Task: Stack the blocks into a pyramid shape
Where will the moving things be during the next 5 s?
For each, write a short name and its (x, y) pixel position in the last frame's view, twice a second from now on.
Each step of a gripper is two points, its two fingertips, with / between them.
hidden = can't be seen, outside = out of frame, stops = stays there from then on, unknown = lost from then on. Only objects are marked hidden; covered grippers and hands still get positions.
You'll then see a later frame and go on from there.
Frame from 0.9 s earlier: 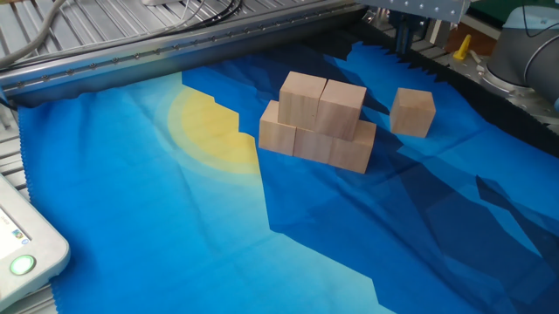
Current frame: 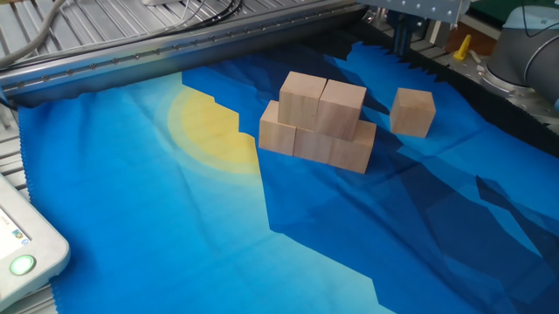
robot gripper: (399, 57)/(404, 52) (400, 58)/(405, 54) (404, 61)/(409, 56) (407, 62)/(412, 58) (409, 63)/(415, 58) (411, 63)/(416, 59) (413, 64)/(418, 60) (414, 65)/(419, 61) (417, 67)/(422, 64) (419, 69)/(426, 67) (420, 71)/(427, 69)

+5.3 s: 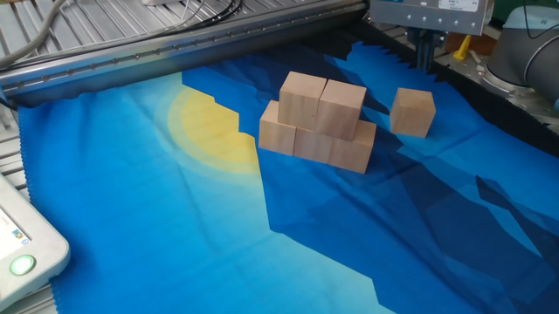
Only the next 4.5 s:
robot gripper: (421, 72)/(427, 70) (420, 70)/(427, 69) (421, 69)/(428, 68) (422, 69)/(428, 67) (419, 70)/(425, 68) (418, 69)/(424, 67) (419, 68)/(425, 66) (419, 67)/(425, 65) (428, 54)/(435, 53) (437, 46)/(442, 44)

